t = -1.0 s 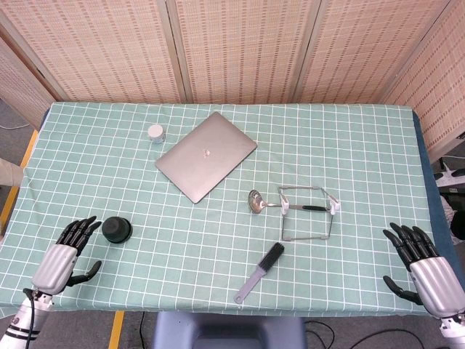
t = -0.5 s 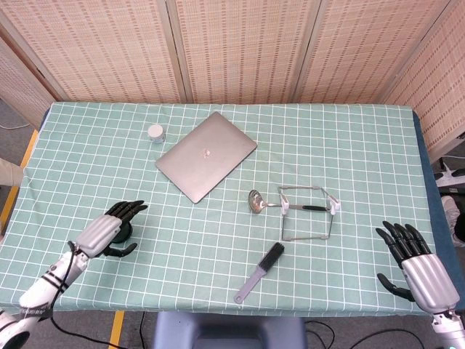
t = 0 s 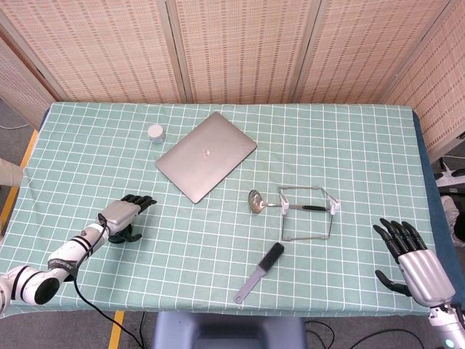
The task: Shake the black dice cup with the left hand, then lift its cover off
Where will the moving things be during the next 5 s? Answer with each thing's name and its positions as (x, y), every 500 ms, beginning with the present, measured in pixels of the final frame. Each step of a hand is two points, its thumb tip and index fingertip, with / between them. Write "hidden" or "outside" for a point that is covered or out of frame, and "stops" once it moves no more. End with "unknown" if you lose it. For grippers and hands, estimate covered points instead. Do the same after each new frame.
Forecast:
black dice cup cover: (116, 229) (116, 229) (116, 229) (116, 229) (114, 231) (113, 232) (124, 214) (122, 185) (125, 202) (119, 209) (126, 217)
black dice cup base with dice: (119, 230) (119, 230) (119, 230) (119, 230) (117, 233) (116, 234) (127, 217) (134, 185) (130, 204) (122, 211) (129, 218)
left robot hand: (141, 236)/(156, 202) (125, 241)/(144, 208) (116, 244)/(137, 212) (111, 246)/(129, 217) (110, 247)/(126, 220) (109, 248)/(124, 222) (121, 232)/(133, 203) (125, 198)/(126, 170) (125, 216)/(133, 190) (117, 226)/(134, 199) (124, 232)/(142, 204)

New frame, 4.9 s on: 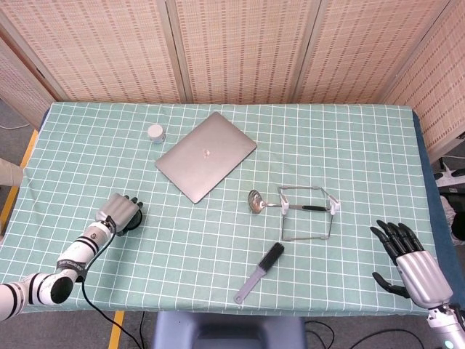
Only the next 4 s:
black dice cup cover: (126, 217) (125, 218) (126, 215) (126, 216) (126, 215) (128, 213) (115, 199) (104, 202) (104, 202)
left robot hand: (125, 232)/(142, 205) (122, 233)/(142, 202) (122, 232)/(141, 201) (119, 230)/(138, 198) (117, 228)/(134, 200) (118, 223)/(132, 198) (105, 211)/(117, 185) (94, 214)/(106, 183) (102, 217)/(108, 182)

